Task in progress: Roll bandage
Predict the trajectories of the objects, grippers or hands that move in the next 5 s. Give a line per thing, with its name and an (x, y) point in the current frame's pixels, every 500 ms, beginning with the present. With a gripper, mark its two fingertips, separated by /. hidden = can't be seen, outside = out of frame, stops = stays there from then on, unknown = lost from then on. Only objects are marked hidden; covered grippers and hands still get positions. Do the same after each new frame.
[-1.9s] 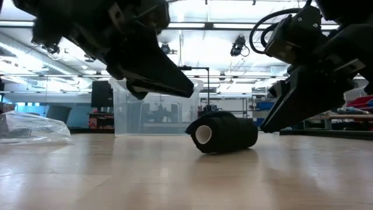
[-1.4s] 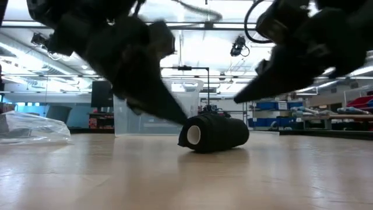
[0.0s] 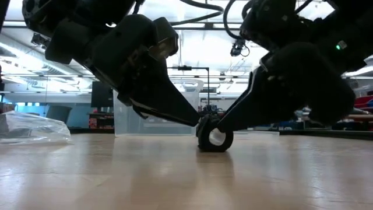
black bandage roll: (214, 134) (205, 133) (207, 130) (204, 132) (202, 132) (202, 132) (203, 132) (203, 132) (203, 131) (199, 108) (192, 70)
robot's left gripper: (196, 123)/(197, 120) (199, 118)/(201, 114) (194, 103)/(195, 106) (195, 118)/(194, 127) (203, 120)/(203, 130) (203, 124)/(203, 134) (203, 125)/(203, 134) (204, 126)/(204, 135) (204, 126)/(204, 135) (204, 127)/(205, 135) (205, 54)/(206, 65)
robot's right gripper: (220, 130)/(222, 124) (220, 133)/(222, 130) (234, 121)/(235, 121) (235, 123)/(235, 123) (240, 122)/(240, 121) (237, 130)/(238, 127) (227, 125)/(228, 123) (227, 126)/(228, 124) (223, 135)/(225, 131) (216, 135)/(217, 135) (210, 87)/(210, 87)

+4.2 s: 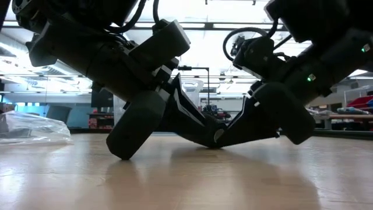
black bandage roll: (203, 131) (196, 93) (189, 55) (189, 33) (189, 30) (188, 35) (188, 33) (186, 29) (183, 46) (178, 84) (177, 99)
robot's left gripper: (204, 127)/(204, 136) (205, 117)/(205, 127) (199, 34)/(201, 45) (187, 38)/(188, 50) (191, 24)/(194, 36) (189, 22)/(191, 33) (190, 29)/(190, 33) (184, 24)/(184, 24) (176, 38)/(176, 38) (180, 54)/(180, 54) (185, 54)/(185, 54)
robot's right gripper: (219, 144)/(220, 139) (215, 128)/(215, 128) (209, 65)/(209, 65) (210, 44)/(210, 44) (207, 47)/(207, 47) (204, 46)/(204, 46) (203, 44)/(203, 44) (204, 41)/(204, 41) (206, 36)/(206, 36) (208, 33)/(208, 33) (251, 84)/(250, 87)

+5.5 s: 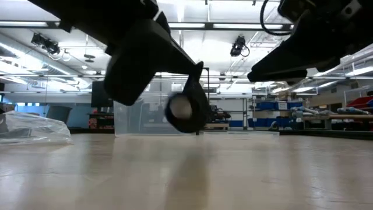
black bandage roll: (188, 111) (205, 110) (206, 111) (211, 107) (214, 100) (214, 97) (216, 96) (213, 92) (207, 87) (202, 119) (214, 127)
robot's left gripper: (196, 69)/(196, 69) (201, 69)/(201, 69) (202, 71)/(202, 71) (209, 63)/(209, 63) (212, 61)/(212, 61) (213, 61)/(213, 61) (214, 61)/(214, 61) (221, 51)/(221, 51) (228, 40)/(229, 40) (208, 84)/(208, 84) (212, 81)/(212, 81)
robot's right gripper: (253, 72)/(249, 78) (243, 97)/(243, 94) (248, 90)/(248, 94) (238, 92)/(243, 96) (233, 91)/(240, 95) (227, 82)/(235, 89) (222, 74)/(232, 84) (225, 92)/(232, 96) (237, 96)/(238, 96) (268, 102)/(265, 104) (256, 117)/(256, 110)

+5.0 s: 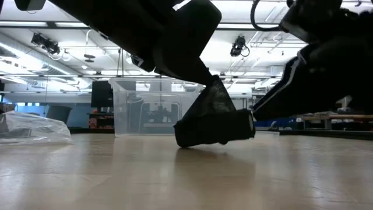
black bandage roll: (214, 127) (214, 128) (210, 130) (209, 131) (208, 131) (205, 129) (207, 116) (260, 103) (241, 116) (230, 123) (224, 135)
robot's left gripper: (212, 81)/(212, 81) (212, 82)/(212, 82) (212, 86)/(212, 86) (212, 87)/(212, 87) (213, 87)/(213, 87) (214, 88)/(214, 88) (227, 66)/(227, 66) (235, 55)/(235, 55) (228, 69)/(228, 69) (230, 73)/(230, 73) (215, 102)/(220, 103)
robot's right gripper: (256, 117)/(256, 110) (250, 130)/(248, 117) (246, 129)/(244, 112) (256, 133)/(249, 115) (247, 137)/(242, 124) (235, 129)/(233, 121) (227, 117)/(227, 117) (232, 83)/(232, 83) (256, 89)/(254, 89) (279, 76)/(270, 84) (274, 83)/(266, 88)

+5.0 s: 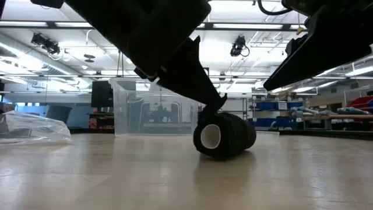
black bandage roll: (224, 135) (225, 135) (224, 135) (224, 135) (215, 134) (204, 134) (192, 134) (212, 103) (239, 65) (261, 34) (261, 33)
robot's left gripper: (215, 102)/(220, 103) (207, 98)/(214, 104) (195, 89)/(200, 98) (169, 107)/(172, 119) (153, 115)/(156, 128) (156, 115)/(159, 128) (159, 104)/(165, 115) (172, 81)/(176, 78) (205, 38)/(204, 21) (208, 44)/(209, 16) (212, 38)/(209, 1)
robot's right gripper: (274, 83)/(266, 88) (274, 84)/(266, 88) (282, 134)/(274, 136) (255, 104)/(246, 117) (254, 107)/(246, 120) (233, 123)/(227, 137) (218, 135)/(218, 136) (254, 105)/(254, 104) (275, 59)/(274, 59) (301, 26)/(300, 25) (299, 27)/(298, 26)

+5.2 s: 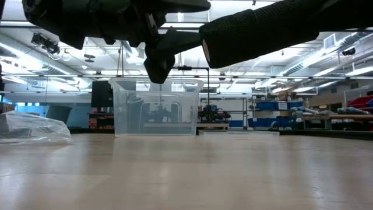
black bandage roll: (261, 33) (258, 28) (253, 20) (233, 4) hidden hidden hidden hidden hidden hidden (240, 5)
robot's left gripper: (211, 38)/(209, 8) (215, 42)/(214, 27) (214, 46)/(214, 46) (204, 18)/(204, 18) (207, 9)/outside (214, 22)/outside (206, 58)/(202, 42) outside outside (190, 60)/(188, 55) (67, 94)/(62, 91)
robot's right gripper: (299, 26)/(298, 26) (298, 21)/(297, 21) (295, 11)/(294, 11) outside outside outside outside outside outside outside outside

